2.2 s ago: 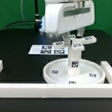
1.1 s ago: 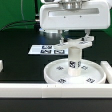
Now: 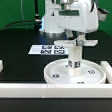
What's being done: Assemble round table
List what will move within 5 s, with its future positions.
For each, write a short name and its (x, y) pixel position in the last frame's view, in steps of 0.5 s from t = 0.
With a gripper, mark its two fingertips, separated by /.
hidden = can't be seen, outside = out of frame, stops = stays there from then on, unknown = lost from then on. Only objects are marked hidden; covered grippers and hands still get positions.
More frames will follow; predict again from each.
gripper: (72, 43)/(79, 45) (75, 43)/(75, 45) (77, 42)/(74, 45) (78, 32)/(76, 35) (73, 34)/(83, 36) (70, 36)/(87, 35) (69, 37)/(92, 34) (69, 38)/(90, 33) (72, 41)/(86, 36) (73, 42)/(82, 36) (74, 43)/(79, 37)

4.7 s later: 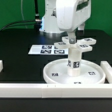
gripper: (74, 42)/(80, 36) (73, 44)/(78, 38) (72, 48)/(77, 41) (72, 47)/(76, 42) (71, 47)/(77, 42) (70, 46)/(83, 43) (69, 45)/(84, 45) (70, 45)/(84, 46) (72, 44)/(81, 47) (73, 44)/(79, 48) (77, 44)/(75, 48)

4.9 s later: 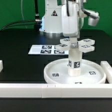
gripper: (77, 44)/(76, 48) (78, 42)/(75, 47) (79, 35)/(78, 39) (75, 36)/(88, 39) (69, 37)/(89, 38) (69, 37)/(92, 36) (69, 40)/(89, 36) (69, 41)/(85, 36) (76, 43)/(84, 36) (75, 45)/(79, 38) (73, 49)/(77, 42)

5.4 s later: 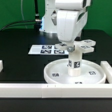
gripper: (72, 50)/(77, 43) (72, 49)/(76, 44) (70, 49)/(78, 44) (70, 47)/(84, 46) (70, 47)/(84, 47) (71, 46)/(83, 48) (72, 45)/(82, 48) (76, 45)/(77, 49) (78, 45)/(76, 49) (79, 37)/(80, 40) (76, 38)/(89, 41)

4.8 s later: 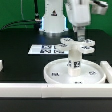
gripper: (78, 38)/(84, 41) (74, 38)/(92, 40) (71, 39)/(93, 39) (72, 38)/(94, 36) (74, 40)/(87, 36) (75, 42)/(82, 37) (79, 44)/(83, 39) (77, 46)/(80, 41) (75, 47)/(79, 41) (74, 43)/(77, 38) (75, 44)/(78, 38)

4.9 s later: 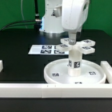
gripper: (74, 44)/(77, 38) (78, 47)/(80, 41) (74, 47)/(77, 41) (73, 47)/(77, 41) (75, 47)/(80, 41) (74, 47)/(81, 41) (75, 45)/(83, 40) (72, 46)/(81, 41) (72, 49)/(80, 43) (73, 48)/(79, 45) (70, 47)/(82, 46)

